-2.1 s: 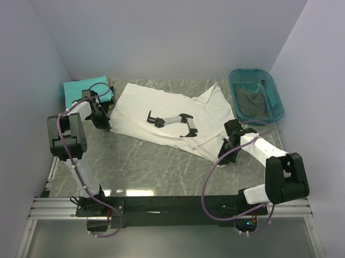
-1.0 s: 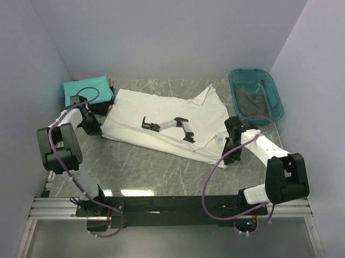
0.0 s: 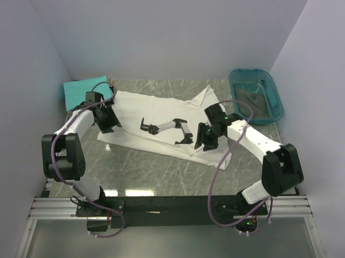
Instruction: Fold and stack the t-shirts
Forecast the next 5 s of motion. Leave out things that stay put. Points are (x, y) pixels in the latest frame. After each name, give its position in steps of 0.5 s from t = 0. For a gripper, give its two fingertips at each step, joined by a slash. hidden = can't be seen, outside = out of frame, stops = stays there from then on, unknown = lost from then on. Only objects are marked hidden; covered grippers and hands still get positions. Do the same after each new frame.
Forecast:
robot's left gripper: (113, 131)/(120, 126) (116, 134)/(122, 129) (116, 134)/(122, 129) (116, 136)/(123, 131) (116, 139)/(123, 134) (116, 142)/(122, 137) (115, 142)/(122, 138) (113, 142)/(120, 138) stops
robot's right gripper: (195, 148)/(203, 150) (188, 154)/(196, 155) (188, 153)/(192, 154) (190, 146)/(190, 146) (191, 137)/(191, 137) (192, 129)/(192, 129) (188, 128)/(198, 129) (208, 128)/(217, 130) (205, 131)/(212, 133) (205, 130)/(211, 131) (208, 131)/(208, 131)

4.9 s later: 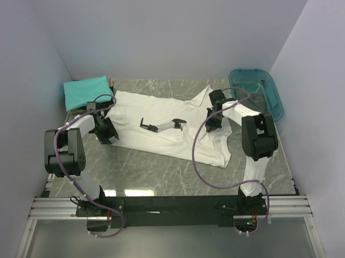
white t-shirt with robot print: (169, 126) (169, 126) (169, 126) (169, 126) (169, 126) (169, 126) (169, 128) (168, 140) (172, 147) stops
robot's left gripper: (111, 143)/(118, 138) (111, 143)/(118, 138) (111, 143)/(118, 138) (111, 143)/(118, 138) (109, 129)/(117, 124) (114, 136)/(121, 131) (113, 138)/(120, 133) (112, 152)/(119, 146) (104, 135)/(111, 130) (108, 138)/(113, 134) (112, 135)/(112, 135)
robot's right gripper: (207, 131)/(207, 131) (214, 127)/(214, 127) (217, 123)/(217, 123) (214, 120)/(219, 121) (205, 119)/(217, 121) (194, 142)/(204, 144) (195, 148)/(205, 151) (196, 163)/(206, 167) (203, 169)/(214, 173) stops

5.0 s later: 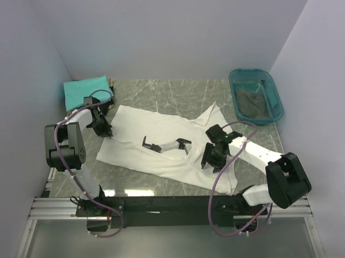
robot's left gripper: (111, 136)/(112, 135) (109, 134)/(109, 134) (106, 132)/(106, 132) (103, 129)/(109, 126) (113, 128)/(119, 125) (117, 138)/(123, 134) (115, 147)/(121, 144) (113, 145)/(119, 141) (115, 139)/(121, 135) (116, 127)/(122, 124) (115, 118)/(121, 114)
robot's right gripper: (202, 168)/(213, 172) (202, 170)/(213, 174) (202, 171)/(213, 175) (202, 171)/(213, 175) (202, 171)/(213, 175) (203, 171)/(214, 174) (206, 170)/(217, 174) (209, 164)/(222, 167) (215, 150)/(228, 154) (210, 122)/(222, 126) (205, 101)/(215, 106)

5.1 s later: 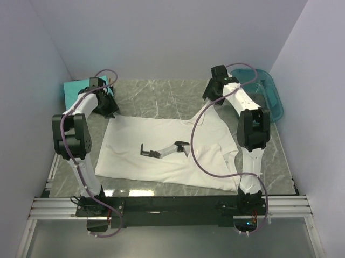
robot's left gripper: (115, 117)/(120, 113) (115, 118)/(120, 115) (115, 119)/(120, 115) (115, 117)/(120, 113) (113, 116)/(118, 113) (110, 117)/(115, 114) (110, 114)/(114, 111) (110, 115)/(114, 112) (112, 115)/(114, 114) (114, 114)/(114, 114) (120, 101)/(120, 101)
robot's right gripper: (205, 99)/(215, 104) (207, 98)/(215, 102) (206, 97)/(212, 101) (206, 102)/(210, 104) (207, 102)/(207, 102) (207, 103)/(207, 103) (207, 103)/(207, 103) (207, 103)/(207, 103) (207, 104)/(207, 104) (208, 102)/(208, 102) (215, 87)/(215, 87)

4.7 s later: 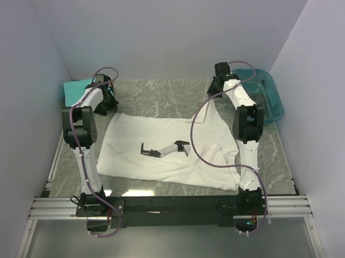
white t-shirt with robot print: (171, 149) (175, 141) (180, 134) (180, 134) (180, 134) (180, 134) (180, 132) (180, 132) (179, 136) (178, 141) (178, 143)
robot's left gripper: (117, 111)/(117, 111) (122, 92)/(122, 92) (118, 104)/(121, 102) (117, 106)/(122, 103) (122, 106)/(123, 106) (122, 105)/(122, 105) (123, 94)/(123, 94) (123, 100)/(123, 100) (119, 109)/(119, 109) (114, 117)/(114, 117) (110, 122)/(110, 122)
robot's right gripper: (210, 97)/(210, 97) (220, 81)/(220, 81) (217, 88)/(217, 88) (216, 89)/(216, 89) (215, 91)/(215, 91) (215, 90)/(215, 90) (218, 81)/(218, 81) (221, 92)/(221, 92) (223, 110)/(223, 110) (222, 125)/(222, 125) (222, 137)/(222, 137)

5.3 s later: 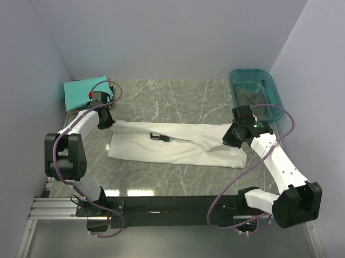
robot's left gripper: (108, 127)/(109, 126) (103, 124)/(110, 121) (122, 124)/(128, 122) (123, 125)/(130, 123) (123, 126)/(130, 124) (123, 126)/(130, 124) (123, 126)/(130, 123) (124, 121)/(130, 119) (121, 122)/(127, 119) (120, 122)/(125, 119) (115, 123)/(120, 119)
robot's right gripper: (223, 143)/(223, 143) (223, 145)/(229, 149) (196, 146)/(203, 147) (195, 151)/(202, 151) (200, 153)/(200, 153) (195, 152)/(199, 152) (212, 137)/(218, 139) (232, 127)/(238, 129) (234, 124)/(239, 127) (232, 127)/(234, 128) (232, 127)/(232, 127)

